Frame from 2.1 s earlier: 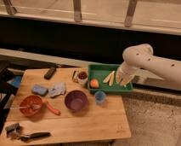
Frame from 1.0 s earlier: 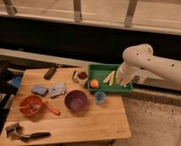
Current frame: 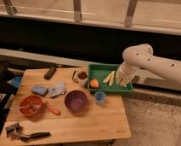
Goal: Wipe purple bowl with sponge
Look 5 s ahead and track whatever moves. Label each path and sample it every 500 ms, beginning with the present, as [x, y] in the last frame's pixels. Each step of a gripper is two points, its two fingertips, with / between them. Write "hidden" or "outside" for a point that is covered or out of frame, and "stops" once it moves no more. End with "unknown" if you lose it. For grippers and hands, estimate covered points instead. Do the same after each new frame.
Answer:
robot's right gripper: [117, 81]/[126, 85] [111, 76]/[120, 79] [90, 71]/[100, 72] [85, 71]/[96, 72] [76, 72]/[87, 71] [52, 74]/[69, 71] [45, 74]/[62, 72] [41, 77]/[57, 75] [33, 83]/[48, 80] [32, 85]/[47, 80] [32, 85]/[47, 80]

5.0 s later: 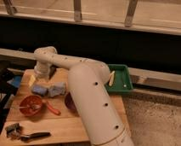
blue sponge: [40, 90] [40, 90] [40, 90] [39, 90] [37, 91] [36, 86] [41, 82] [51, 86] [62, 95] [71, 101] [74, 102]
robot's right gripper: [32, 85]/[47, 80] [32, 87]/[47, 83] [33, 89]/[48, 85] [34, 91]/[48, 86] [39, 89]/[43, 88] [41, 85]/[42, 85] [45, 79]/[46, 78] [58, 83]/[59, 83] [72, 95]/[73, 94] [76, 100]/[77, 100] [79, 99]/[80, 99]

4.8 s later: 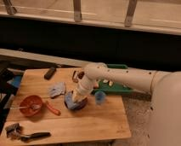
blue sponge: [72, 101] [78, 102] [79, 100] [75, 102] [77, 102] [76, 101] [78, 101] [78, 100] [77, 102] [78, 98] [76, 99]
robot's right gripper: [76, 99]/[78, 99] [83, 100]/[84, 101] [85, 99]/[86, 99] [79, 100]/[80, 100] [82, 101]/[83, 102] [81, 98]/[82, 98] [83, 100]/[84, 101] [84, 97]/[85, 97] [81, 101]/[82, 101] [84, 96]/[85, 96] [80, 97]/[81, 98]

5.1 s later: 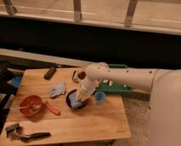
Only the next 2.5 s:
blue sponge: [75, 100] [79, 98] [78, 99] [76, 101] [76, 100] [76, 99]
robot's right gripper: [80, 98]/[81, 98] [86, 97]/[87, 97] [82, 97]/[83, 97] [84, 100]/[85, 100] [83, 96]/[84, 96] [80, 97]/[81, 97]

